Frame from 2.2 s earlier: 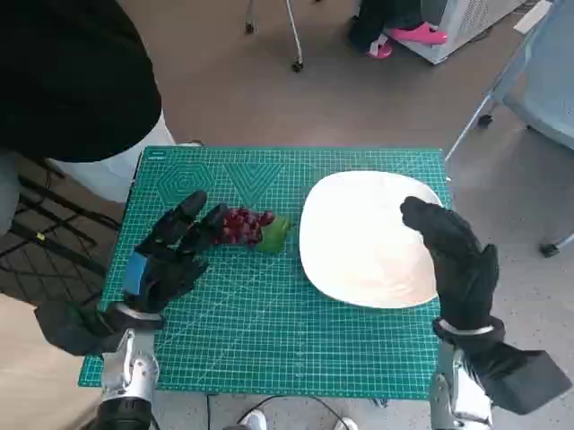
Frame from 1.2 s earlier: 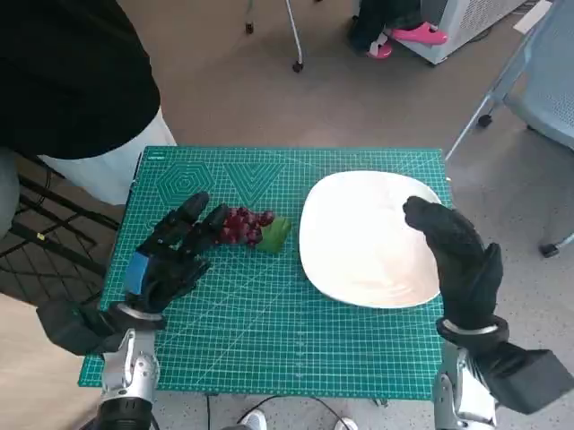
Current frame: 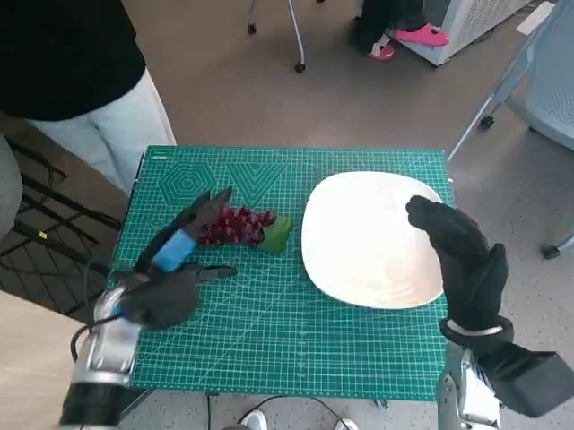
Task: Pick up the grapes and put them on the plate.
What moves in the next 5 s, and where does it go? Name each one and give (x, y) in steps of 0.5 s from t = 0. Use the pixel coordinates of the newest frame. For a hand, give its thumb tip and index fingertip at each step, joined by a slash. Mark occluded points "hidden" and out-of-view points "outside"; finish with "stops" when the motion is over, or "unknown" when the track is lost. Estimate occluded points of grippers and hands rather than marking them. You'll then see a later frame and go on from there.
left robot hand: (235, 271)/(231, 188) (247, 262)/(251, 186) (260, 251)/(272, 182) (255, 246)/(268, 186) (254, 241)/(264, 189) (253, 238)/(263, 192) (253, 236)/(264, 196) (253, 234)/(266, 200) stops

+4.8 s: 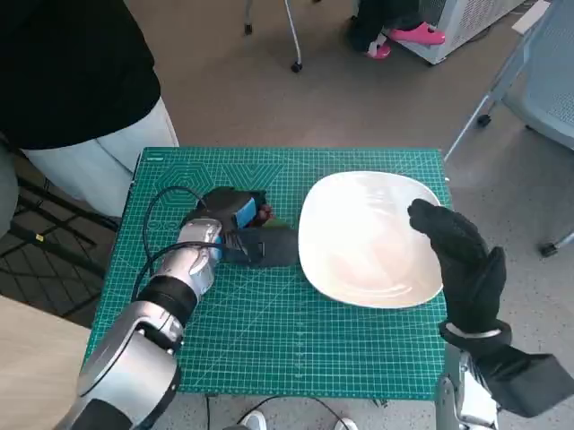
bunch of purple grapes with green leaf: (244, 223) (242, 223) (239, 217) (237, 194) (232, 190) (243, 194) (297, 202) (353, 204) (379, 211) (378, 219) (370, 242)
left robot hand: (252, 231)/(265, 198) (250, 230)/(263, 197) (248, 224)/(260, 193) (244, 205)/(261, 166) (239, 203)/(259, 159) (249, 207)/(269, 163) (301, 217)/(326, 172) (355, 221)/(387, 170) (380, 228)/(415, 179) (378, 235)/(413, 188) (377, 250)/(402, 209)
right robot hand: (498, 249)/(413, 206) (498, 249)/(413, 206) (496, 249)/(411, 206) (496, 245)/(409, 202) (494, 242)/(408, 199) (492, 242)/(408, 201) (499, 245)/(413, 202) (515, 260)/(427, 211) (532, 269)/(442, 215) (535, 273)/(447, 215) (527, 272)/(442, 217)

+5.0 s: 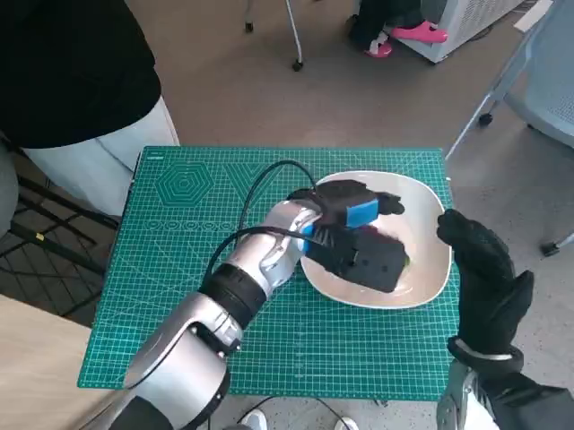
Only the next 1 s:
left robot hand: (377, 250)/(402, 209) (374, 238)/(398, 169) (308, 207)/(311, 138)
right robot hand: (527, 272)/(442, 217) (518, 268)/(432, 215) (509, 261)/(425, 211)

